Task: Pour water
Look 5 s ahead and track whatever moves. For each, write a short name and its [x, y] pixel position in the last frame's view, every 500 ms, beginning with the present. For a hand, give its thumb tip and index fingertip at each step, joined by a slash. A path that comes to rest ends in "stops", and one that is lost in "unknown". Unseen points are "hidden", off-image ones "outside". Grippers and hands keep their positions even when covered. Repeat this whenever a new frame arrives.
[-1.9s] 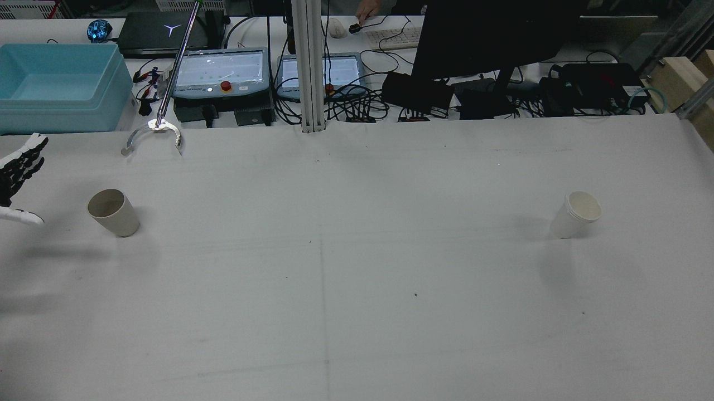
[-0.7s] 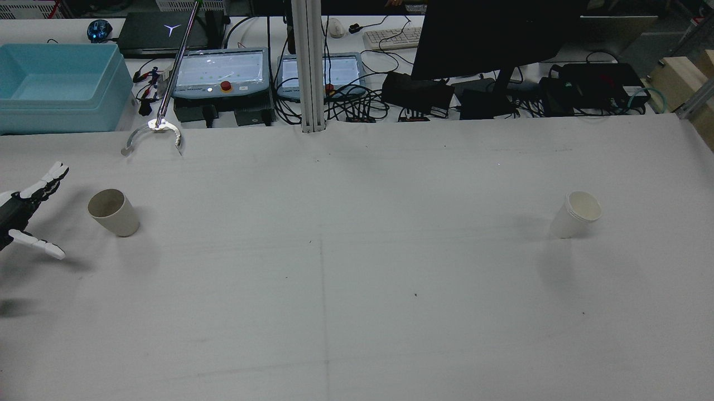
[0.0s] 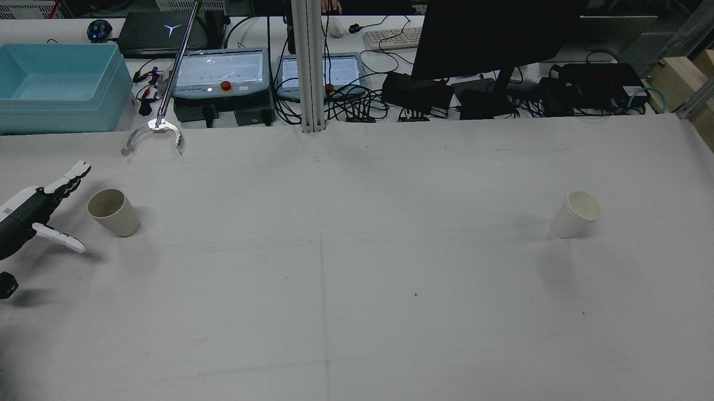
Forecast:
beige paper cup: [114, 213] [114, 213] [114, 213] [114, 212] [115, 209] [110, 209] [104, 209] [102, 207] [92, 198] [70, 176] [56, 161]
left robot hand: [84, 250]/[90, 165] [94, 247]/[103, 166] [111, 249]/[122, 175] [124, 251]/[136, 183] [130, 233]/[139, 198] [126, 230]/[138, 201] [123, 235]/[138, 194] [123, 234]/[138, 188] [115, 217]/[126, 175] [94, 187]/[103, 148] [83, 169]/[91, 132]
human hand: [339, 11]/[331, 14] [340, 9]/[331, 14] [341, 15]/[333, 23] [343, 23]/[335, 32] stops

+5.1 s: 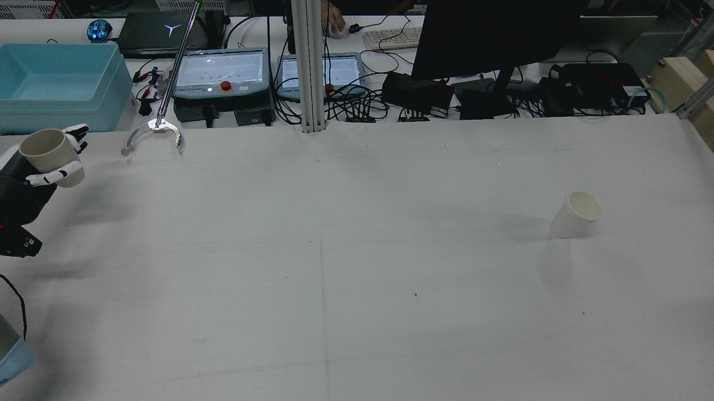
beige paper cup: [52, 157] [52, 147] [40, 134] [34, 137] [30, 139] [27, 140] [28, 141] [27, 144] [19, 151] [13, 155] [7, 159]
left robot hand: [80, 165]/[88, 128] [81, 155]/[91, 118] [69, 143]/[81, 105] [60, 146]/[73, 107] [56, 148]/[69, 107] [53, 150]/[66, 108] [54, 151]/[67, 109] [54, 154]/[67, 112] [45, 161]/[58, 117] [37, 165]/[51, 121] [29, 169]/[44, 125]
right robot hand: outside outside [683, 119]/[701, 68] [674, 137]/[710, 83] [643, 168]/[678, 110] [603, 203]/[631, 143] [601, 211]/[627, 151] [602, 218]/[625, 160] [582, 224]/[603, 168] [575, 226]/[596, 170] [568, 227]/[588, 173]

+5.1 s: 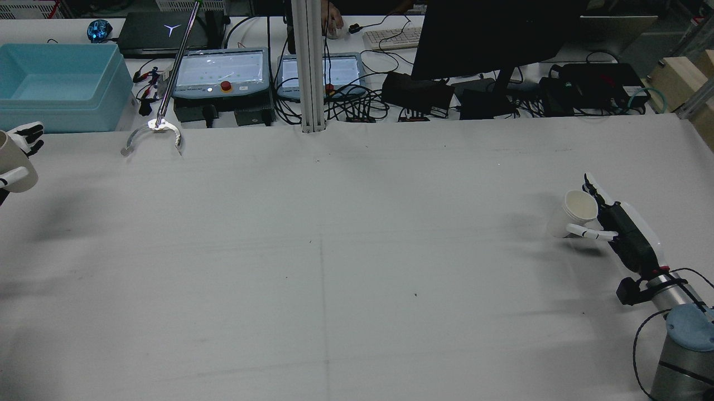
beige paper cup: [6, 160] [6, 160] [7, 161] [7, 162] [6, 162] [5, 163] [2, 165] [18, 164] [42, 164] [119, 169] [207, 175]
white paper cup: [573, 214] [572, 214] [572, 214] [572, 214] [572, 214] [571, 213] [572, 216] [581, 193] [595, 159] [589, 123] [580, 87]
left robot hand: [27, 170]/[42, 126] [27, 170]/[42, 126] [28, 172]/[43, 128] [29, 173]/[44, 128] [28, 173]/[44, 128] [26, 174]/[42, 129] [25, 176]/[39, 130] [43, 175]/[57, 131] [69, 174]/[84, 131] [145, 181]/[159, 138] [232, 190]/[244, 146]
right robot hand: [567, 227]/[586, 174] [564, 231]/[583, 177] [562, 234]/[581, 179] [562, 230]/[583, 175] [563, 227]/[575, 176] [565, 227]/[559, 183] [564, 228]/[560, 182] [570, 205]/[566, 155] [580, 172]/[574, 118] [573, 138]/[568, 79] [562, 105]/[560, 40]

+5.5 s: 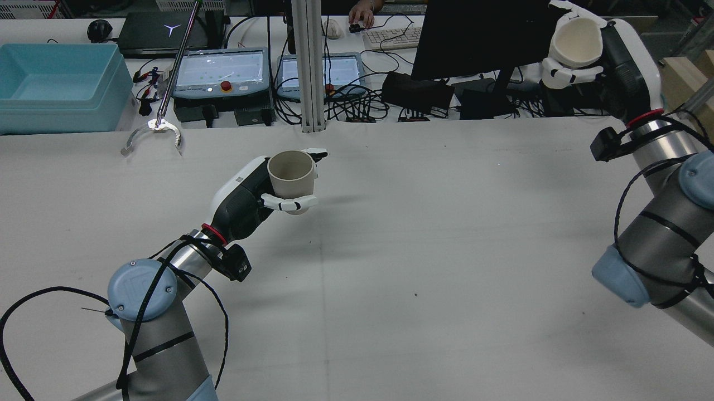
beige paper cup: [292, 180] [317, 177] [342, 174] [358, 168] [361, 165] [361, 164] [349, 153] [310, 135] [230, 138] [116, 143] [72, 172]
white paper cup: [571, 51] [511, 71] [450, 92] [452, 94] [467, 85] [484, 71] [515, 53] [570, 35] [632, 46] [683, 67] [682, 74]
left robot hand: [316, 199]/[327, 154] [341, 198]/[351, 152] [366, 197]/[376, 149] [383, 193]/[392, 142] [387, 191]/[396, 140] [387, 189]/[396, 139] [374, 178]/[380, 133] [333, 158]/[334, 122] [254, 157]/[257, 119] [142, 160]/[151, 116] [96, 193]/[103, 138]
right robot hand: [552, 72]/[551, 2] [493, 98]/[487, 19] [433, 124]/[424, 36] [451, 133]/[427, 27] [471, 125]/[445, 16] [487, 111]/[467, 6] [510, 91]/[498, 0] [548, 70]/[552, 0] [603, 75]/[625, 1] [652, 85]/[675, 3] [654, 91]/[678, 12]

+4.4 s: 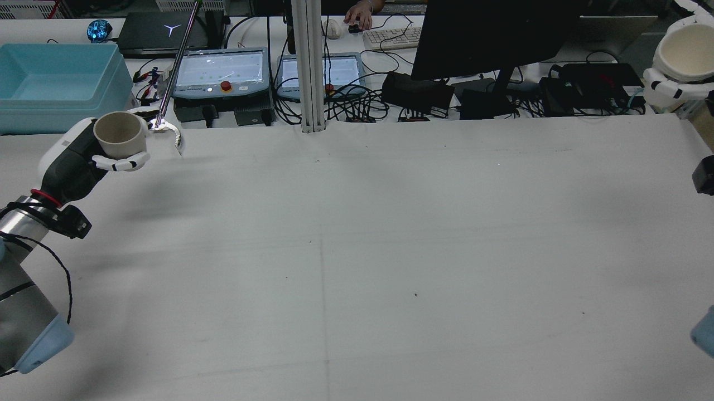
beige paper cup: [122, 139] [78, 168] [33, 198] [29, 205] [28, 210] [32, 214] stops
white paper cup: [683, 66] [682, 73] [681, 81] [681, 81] [681, 81] [681, 81] [682, 81] [668, 100] [616, 140] [617, 178] [635, 187]
left robot hand: [148, 156]/[157, 114] [102, 189]/[109, 135] [55, 222]/[61, 157] [44, 229]/[50, 161] [38, 234]/[44, 163] [24, 236]/[26, 164] [13, 236]/[16, 167] [9, 223]/[12, 154] [3, 196]/[8, 135] [0, 179]/[3, 121] [0, 176]/[0, 120]
right robot hand: [652, 85]/[675, 2] [654, 90]/[678, 11] [656, 95]/[680, 19] [656, 96]/[681, 20] [656, 96]/[681, 20] [657, 95]/[681, 20] [657, 95]/[681, 20] [645, 111]/[665, 49] [601, 147]/[605, 96] [604, 185]/[603, 139] [620, 193]/[622, 148]

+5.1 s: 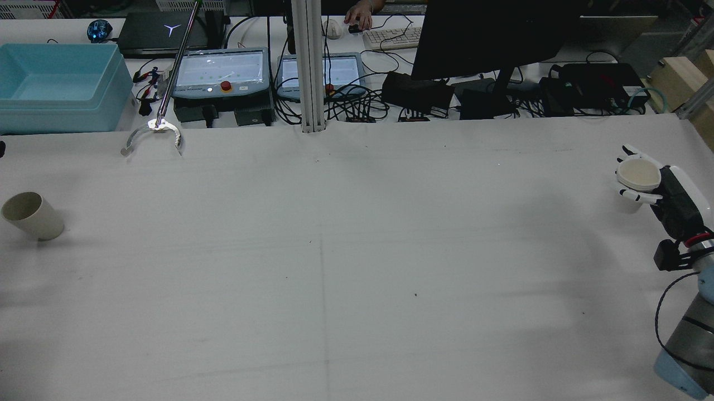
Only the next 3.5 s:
white paper cup: [636, 185] [634, 157] [620, 180] [613, 192] [608, 201] [603, 210] [605, 216] [607, 218]
left robot hand: [0, 176]/[0, 120] [0, 172]/[2, 114] [0, 174]/[8, 114] [0, 172]/[8, 113] [0, 170]/[7, 111] [0, 168]/[6, 109] [0, 166]/[7, 106] [0, 165]/[8, 104]
right robot hand: [620, 192]/[623, 146] [619, 166]/[627, 116] [608, 188]/[608, 140] [605, 197]/[607, 147] [602, 203]/[608, 151] [599, 210]/[609, 154] [629, 211]/[633, 149] [648, 212]/[648, 146]

